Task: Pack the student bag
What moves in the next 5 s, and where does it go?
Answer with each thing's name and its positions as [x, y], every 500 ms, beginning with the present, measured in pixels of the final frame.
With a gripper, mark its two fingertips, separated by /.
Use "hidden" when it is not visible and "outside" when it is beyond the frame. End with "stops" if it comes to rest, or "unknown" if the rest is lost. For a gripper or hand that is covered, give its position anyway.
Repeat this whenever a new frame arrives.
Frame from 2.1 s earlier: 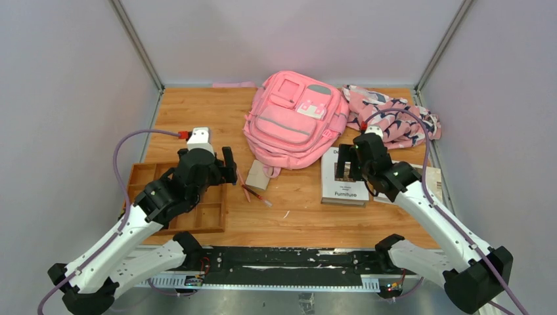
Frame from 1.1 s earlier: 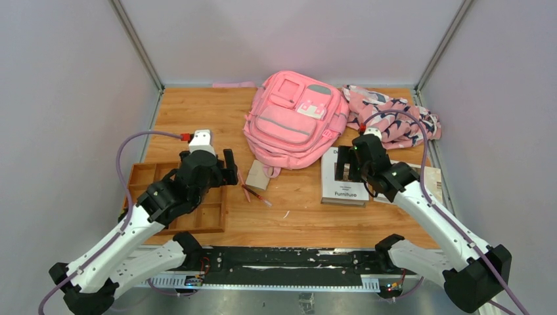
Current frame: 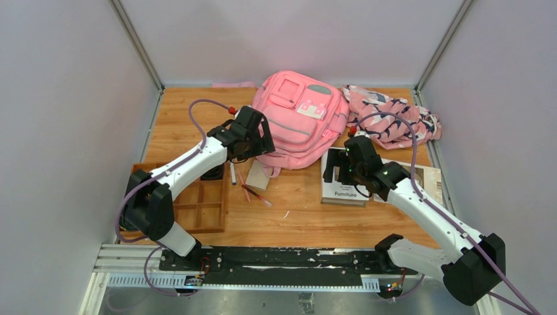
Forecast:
white Decorate Furniture book: [344, 176] [344, 176] [344, 176] [344, 176] [344, 176] [344, 176] [344, 176] [339, 173] [337, 174] [325, 170] [315, 165]
robot's left gripper: [251, 155]/[272, 148] [261, 151]/[278, 143] [259, 150]/[275, 143] [262, 150]/[276, 143] [264, 151]/[275, 146] [261, 147]/[279, 141] [271, 155]/[290, 151] [276, 159]/[296, 157] [285, 168]/[304, 165] [278, 171]/[294, 164] [286, 168]/[296, 160]
robot's right gripper: [324, 175]/[349, 177] [326, 177]/[350, 179] [332, 180]/[356, 182] [335, 182]/[361, 184] [340, 185]/[365, 189] [360, 188]/[380, 200] [357, 190]/[365, 196] [359, 188]/[359, 188] [358, 179]/[358, 179] [350, 172]/[350, 172] [346, 159]/[346, 159]

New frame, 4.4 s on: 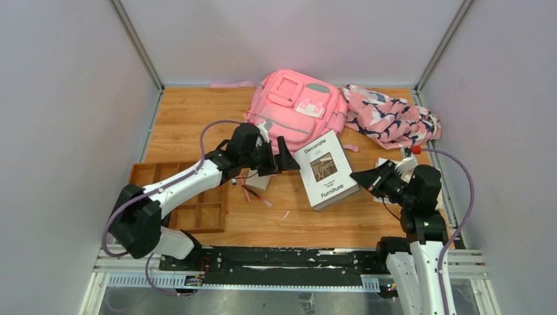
white Decorate Furniture book: [326, 171] [316, 166] [307, 161] [298, 155] [293, 145] [290, 144] [286, 144] [298, 146] [348, 160] [351, 168] [351, 170]
robot's left gripper: [281, 171]/[299, 167] [284, 169]/[295, 161] [293, 166]/[298, 156] [292, 158]/[294, 155] [288, 147]/[290, 144] [287, 146]/[289, 143] [284, 147]/[286, 144] [276, 154]/[285, 143] [250, 144]/[271, 140] [256, 146]/[274, 140] [263, 145]/[273, 141]
robot's right gripper: [352, 174]/[352, 174] [347, 160]/[347, 160] [336, 162]/[336, 162] [331, 164]/[335, 176] [325, 171]/[327, 180] [300, 167]/[303, 175] [297, 157]/[298, 165] [306, 158]/[307, 161] [351, 173]/[356, 176] [354, 182]/[359, 185] [354, 183]/[359, 186]

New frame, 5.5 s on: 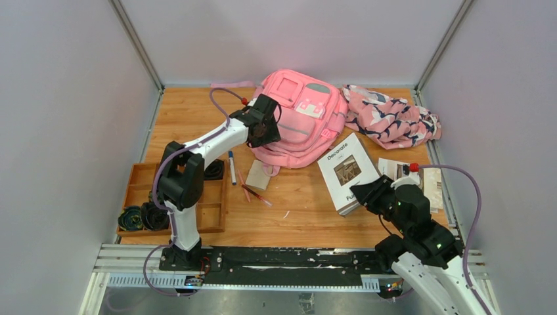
pink backpack: [298, 118] [298, 118] [299, 120] [300, 125] [304, 128] [305, 134] [304, 140] [305, 142] [313, 145] [322, 148] [322, 147]
white Decorate Furniture book: [349, 173] [350, 175] [347, 176] [320, 174] [309, 162] [312, 136] [310, 124] [308, 126] [316, 135] [324, 140] [325, 140]
book with coffee cup cover: [409, 184] [409, 184] [409, 184] [409, 184] [409, 184] [409, 184] [409, 184] [409, 184] [415, 190] [437, 208] [441, 213]
pink and navy patterned cloth: [392, 117] [392, 117] [392, 117] [392, 117] [392, 117] [392, 118] [392, 119] [392, 119] [397, 125] [407, 136] [411, 139]
robot's left gripper: [263, 144]/[276, 140] [271, 144]/[271, 144] [277, 121]/[277, 121] [289, 103]/[289, 103] [300, 110]/[300, 110] [298, 115]/[298, 115] [299, 122]/[299, 122] [301, 120]/[301, 120] [310, 122]/[310, 122] [303, 117]/[303, 117] [299, 111]/[299, 111]
robot's right gripper: [353, 187]/[358, 190] [353, 188]/[358, 191] [355, 189]/[360, 192] [323, 192]/[326, 196] [315, 172]/[316, 177] [314, 141]/[314, 147] [305, 127]/[305, 133] [300, 125]/[304, 144] [319, 164]/[334, 177] [341, 170]/[361, 177] [370, 164]/[391, 175]

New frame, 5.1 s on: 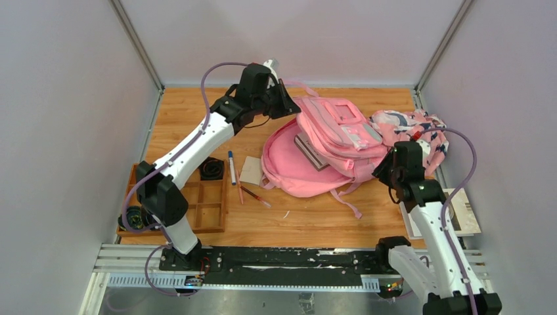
pink backpack: [322, 146] [308, 137] [308, 138] [312, 133] stops
white Decorate Furniture book: [325, 139] [311, 130] [305, 128] [307, 125] hidden hidden hidden hidden hidden hidden hidden
book with coffee cup cover: [440, 213] [439, 213] [439, 213] [439, 213] [438, 212] [429, 204] [394, 194] [383, 199] [383, 200] [383, 200] [378, 203]
robot's left gripper: [299, 109]/[299, 109] [300, 109]/[300, 109] [304, 112]/[304, 112] [304, 122]/[312, 120] [296, 121]/[318, 121] [299, 127]/[321, 128] [299, 129]/[322, 130] [305, 143]/[327, 146] [357, 165]/[376, 178] [360, 169]/[378, 182] [353, 181]/[370, 194]
robot's right gripper: [377, 169]/[386, 175] [345, 156]/[348, 158] [349, 129]/[360, 136] [404, 180]/[420, 194] [424, 204]/[436, 219] [407, 192]/[417, 206] [361, 178]/[373, 189] [366, 187]/[381, 197] [400, 193]/[411, 210] [401, 208]/[408, 227] [388, 201]/[399, 218]

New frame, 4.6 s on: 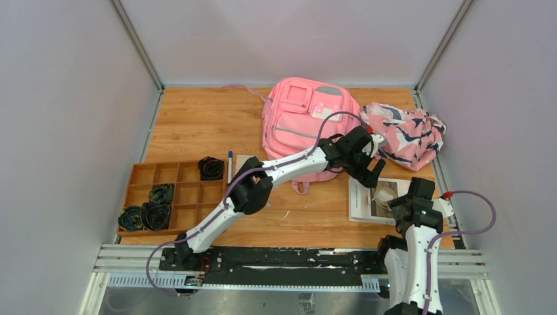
book with coffee cup cover: [383, 200] [377, 204] [368, 204] [355, 201] [346, 202] [342, 202] [347, 197] [341, 182] [330, 170] [314, 179] [308, 181]
robot's left gripper: [359, 174]/[376, 187] [347, 188]/[365, 201] [343, 213]/[361, 228] [329, 194]/[349, 207] [325, 194]/[344, 208] [318, 195]/[337, 209] [321, 188]/[340, 202] [286, 152]/[307, 163] [291, 170]/[304, 173] [302, 168]/[309, 170] [304, 167]/[307, 167]
robot's right gripper: [394, 209]/[403, 229] [385, 195]/[398, 211] [378, 190]/[390, 201] [362, 193]/[371, 201] [358, 200]/[365, 207] [361, 204]/[361, 204] [369, 195]/[369, 195] [363, 178]/[363, 178] [355, 167]/[355, 167] [339, 172]/[339, 172] [332, 172]/[332, 172]

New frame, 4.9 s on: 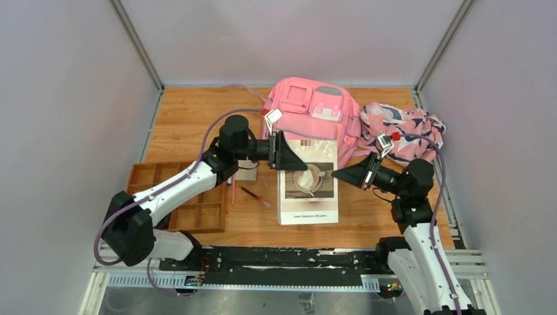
book with coffee cup cover: [308, 182] [305, 175] [298, 150] [293, 130] [295, 130] [295, 130] [322, 132] [363, 146] [362, 151] [361, 152] [361, 157]
robot's left gripper: [304, 167]/[307, 168] [299, 159]/[303, 158] [278, 124]/[282, 121] [279, 118]/[282, 114] [281, 120]/[284, 116] [281, 120]/[284, 117] [277, 131]/[288, 125] [281, 150]/[301, 164] [285, 152]/[296, 172] [289, 151]/[296, 165] [293, 149]/[293, 149]
robot's right gripper: [332, 173]/[332, 173] [332, 172]/[337, 173] [336, 175]/[339, 178] [331, 170]/[328, 174] [311, 165]/[309, 167] [303, 152]/[300, 153] [314, 156]/[314, 157] [361, 159]/[366, 164] [362, 164]/[367, 169] [361, 166]/[366, 171] [361, 171]/[366, 176]

